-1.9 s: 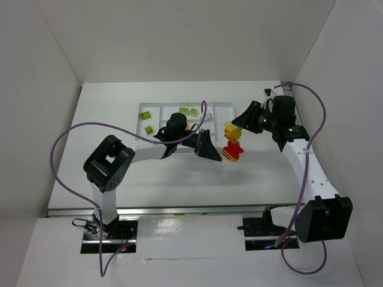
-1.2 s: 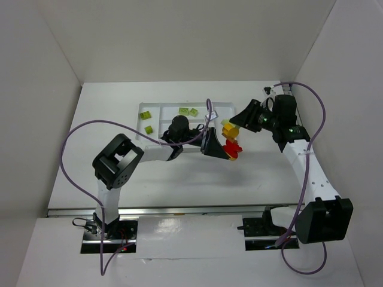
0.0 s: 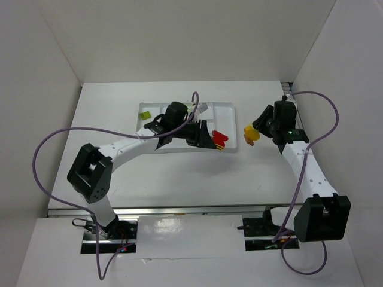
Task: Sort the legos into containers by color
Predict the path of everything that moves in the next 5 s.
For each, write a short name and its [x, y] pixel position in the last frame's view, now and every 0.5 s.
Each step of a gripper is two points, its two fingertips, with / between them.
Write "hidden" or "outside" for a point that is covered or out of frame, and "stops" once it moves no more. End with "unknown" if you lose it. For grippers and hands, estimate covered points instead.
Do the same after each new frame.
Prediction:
yellow rounded brick: [251, 133] [253, 145] [253, 149] stops
brown flat plate: [248, 140] [250, 150] [249, 153] stops
red butterfly brick: [220, 136] [200, 153] [200, 146] [200, 135] [201, 134] [200, 134] [201, 135] [202, 137] [203, 135] [217, 125] [226, 127]
red rounded brick: [218, 142] [197, 158] [197, 151] [196, 141] [197, 140] [196, 139] [197, 140] [198, 143] [198, 142] [192, 138] [189, 137]
yellow brick with black stripes: [217, 146] [195, 161] [195, 156] [194, 146] [196, 145] [194, 144] [195, 145] [196, 147] [196, 146] [190, 143] [188, 140]
light green brick: [249, 127] hidden hidden [257, 145] [257, 145] [257, 145] [257, 145] hidden hidden hidden [257, 145]
robot's left gripper: [211, 146]/[215, 147] [187, 160]/[193, 163] [189, 153]/[193, 155] [190, 145]/[192, 146] [193, 145]/[194, 146] [190, 144]/[192, 145] [192, 144]/[193, 145] [194, 146]/[195, 147] [193, 145]/[194, 146] [188, 142]/[190, 143] [181, 139]/[185, 140]
robot's right gripper: [254, 123]/[261, 127] [256, 135]/[262, 139] [247, 124]/[264, 132] [213, 125]/[227, 122] [204, 132]/[213, 128] [206, 128]/[214, 124] [198, 137]/[204, 133] [199, 137]/[202, 135] [201, 133]/[204, 132] [218, 118]/[224, 119] [223, 122]/[233, 125]

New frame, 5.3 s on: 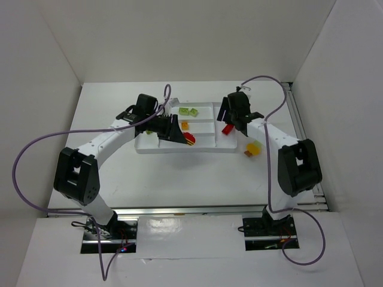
red rounded brick: [189, 138] [193, 139] [193, 139] [192, 139] [194, 136] [206, 123] [212, 117] hidden [229, 139] stops
yellow brick with black stripes: [187, 141] [191, 143] [191, 144] [191, 145] [191, 145] [189, 145] [184, 142] [178, 135] [173, 128] [170, 127] [168, 127]
robot's left gripper: [182, 141]/[186, 142] [187, 142]/[189, 144] [188, 143]/[189, 145] [188, 143]/[189, 145] [188, 143]/[189, 145] [186, 145]/[187, 147] [177, 140]/[182, 141] [174, 134]/[179, 134] [169, 128]/[175, 128] [160, 127]/[177, 127] [174, 108]/[191, 110]
robot's right gripper: [220, 116]/[234, 120] [203, 130]/[214, 126] [195, 144]/[200, 137] [193, 143]/[194, 141] [194, 142]/[196, 140] [202, 131]/[204, 130] [224, 120]/[231, 122] [223, 126]/[239, 129] [227, 116]/[245, 120] [232, 129]/[249, 133] [251, 137]/[268, 147]

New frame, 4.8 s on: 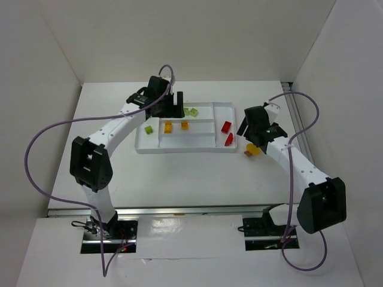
yellow rounded brick: [253, 149] [253, 149] [253, 149] [253, 149] [241, 133] [227, 123] [219, 123] [217, 122] [217, 122] [217, 122] [213, 129]
brown flat plate: [249, 153] [249, 153] [250, 154] [250, 154] [239, 140] [227, 130] [220, 130] [219, 130] [219, 130] [218, 130] [215, 137]
light green brick: hidden hidden hidden hidden [233, 114] [226, 114] [218, 113] stops
light green brick: hidden hidden hidden hidden [229, 114] [222, 114] [213, 114] stops
robot's left gripper: [166, 115]/[183, 115] [180, 117]/[196, 119] [181, 119]/[197, 121] [181, 121]/[196, 124] [190, 124]/[203, 129] [198, 136]/[202, 141] [202, 121]/[208, 127] [209, 125]/[213, 130] [213, 128]/[212, 131] [214, 127]/[213, 129] [211, 132]/[211, 133]
robot's right gripper: [245, 131]/[261, 139] [253, 143]/[269, 153] [253, 143]/[262, 149] [255, 141]/[261, 145] [249, 118]/[255, 121] [224, 112]/[228, 112] [220, 111]/[224, 111] stops

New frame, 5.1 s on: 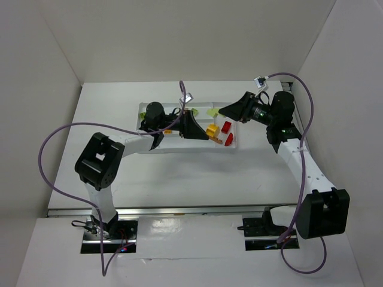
yellow rounded brick: [212, 130] [190, 121] [174, 124] [189, 151] [199, 166] [198, 162] stops
brown flat plate: [214, 139] [193, 128] [176, 132] [189, 158] [199, 172] [198, 168] stops
light green brick: [217, 111] [216, 108] [219, 117] [225, 123] [229, 128] [223, 129] [212, 128] [207, 128] [206, 128] [206, 119] [204, 106]
light green brick: [211, 112] [212, 109] [215, 118] [222, 124] [226, 129] [219, 129] [207, 129] [202, 130] [201, 130] [199, 138] [187, 134]
robot's left gripper: [209, 137]/[208, 137] [188, 129]/[189, 130] [166, 130]/[169, 130] [186, 172]/[189, 173] [185, 170]/[198, 173] [186, 143]/[199, 148] [193, 136]/[197, 141] [198, 130]/[199, 137] [199, 131]/[200, 133] [197, 139]/[198, 140] [184, 138]/[187, 138]
robot's right gripper: [219, 110]/[222, 110] [218, 105]/[222, 107] [220, 118]/[226, 119] [229, 123]/[235, 125] [229, 127]/[236, 128] [226, 127]/[232, 128] [211, 126]/[215, 125] [208, 128]/[210, 125] [207, 127]/[209, 125] [207, 119]/[210, 118] [204, 97]/[210, 98]

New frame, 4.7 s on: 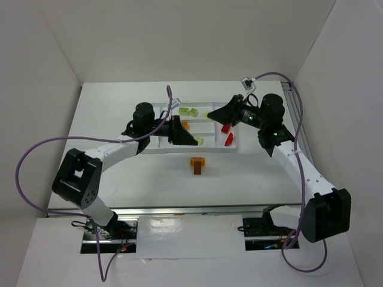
yellow rounded brick: [197, 162] [197, 162] [197, 162] [197, 162] [197, 162] [197, 162] hidden hidden [198, 143] [204, 142] [207, 144]
brown flat plate: [197, 167] [197, 167] [197, 167] [197, 167] [197, 167] [197, 167] hidden hidden [200, 149] [208, 149] [213, 150]
light green brick: [206, 115] [202, 101] hidden [203, 115] stops
light green brick: [199, 141] [180, 129] hidden hidden hidden [180, 115] stops
robot's left gripper: [196, 142]/[197, 143] [174, 132]/[179, 132] [174, 119]/[179, 118] [170, 112]/[175, 111] [162, 111]/[177, 108] [158, 108]/[175, 106] [158, 111]/[174, 109] [159, 111]/[175, 109] [164, 115]/[180, 116] [174, 124]/[185, 136] [194, 136]/[199, 155]
robot's right gripper: [208, 113]/[211, 112] [201, 100]/[207, 102] [202, 105]/[209, 106] [203, 109]/[218, 111] [225, 112]/[241, 116] [196, 164]/[214, 164] [192, 167]/[205, 166] [193, 166]/[200, 165] [201, 144]/[207, 144] [211, 141]/[213, 141] [213, 151]/[214, 151]

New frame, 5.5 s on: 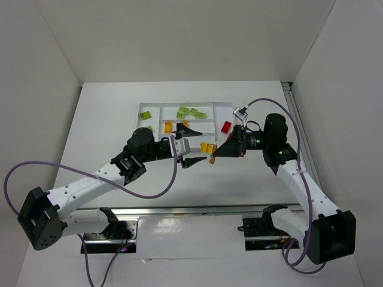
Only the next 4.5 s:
yellow rounded brick: [208, 148] [207, 149] [202, 147] [193, 140] [199, 122] [201, 125] [201, 127] [202, 126] [202, 126] hidden
brown flat plate: [213, 154] [213, 156] [213, 155] [216, 150] [221, 139] [225, 136] [223, 137] [215, 138] [195, 139] [191, 141]
robot's left gripper: [203, 134]/[207, 156] [207, 142]/[208, 156] [209, 146]/[209, 155] [194, 140]/[196, 149] [201, 113]/[207, 117] [198, 124]/[204, 125] [194, 125]/[208, 128] [169, 114]/[186, 115] [142, 117]/[158, 112] [143, 119]/[159, 114]
robot's right gripper: [213, 153]/[213, 153] [212, 155]/[212, 154] [212, 156]/[212, 156] [217, 151]/[218, 151] [220, 136]/[223, 136] [224, 134]/[228, 135] [225, 135]/[228, 136] [211, 137]/[216, 138] [191, 138]/[196, 139] [184, 134]/[198, 135]

